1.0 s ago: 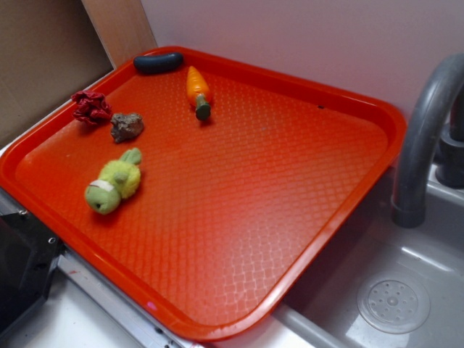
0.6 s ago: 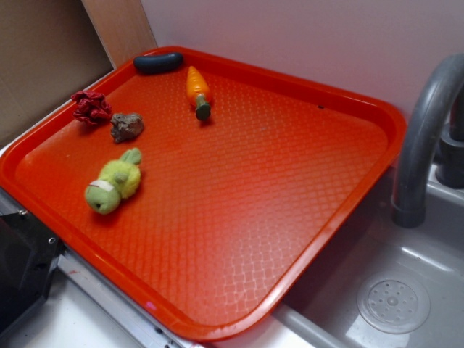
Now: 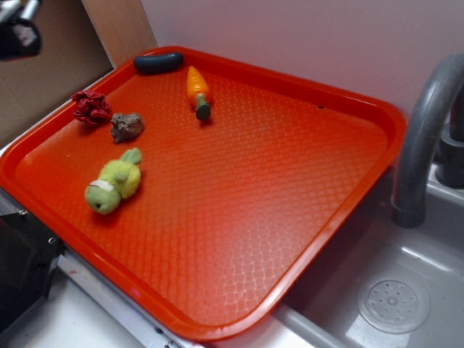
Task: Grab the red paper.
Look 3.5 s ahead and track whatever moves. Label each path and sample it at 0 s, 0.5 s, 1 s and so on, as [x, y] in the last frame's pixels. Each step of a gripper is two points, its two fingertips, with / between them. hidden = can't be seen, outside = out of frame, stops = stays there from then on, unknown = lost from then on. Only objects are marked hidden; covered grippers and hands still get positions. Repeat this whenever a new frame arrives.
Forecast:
crumpled red paper: [91, 107] [91, 107] [91, 107] [92, 106] [95, 102] [100, 91] [94, 73] [102, 49]
robot's right gripper: outside/[51, 51] [31, 67]/[88, 49] [57, 90]/[109, 74] [70, 104]/[118, 89] [85, 115]/[130, 104] [100, 107]/[136, 99] [104, 85]/[130, 82] [108, 44]/[125, 45]

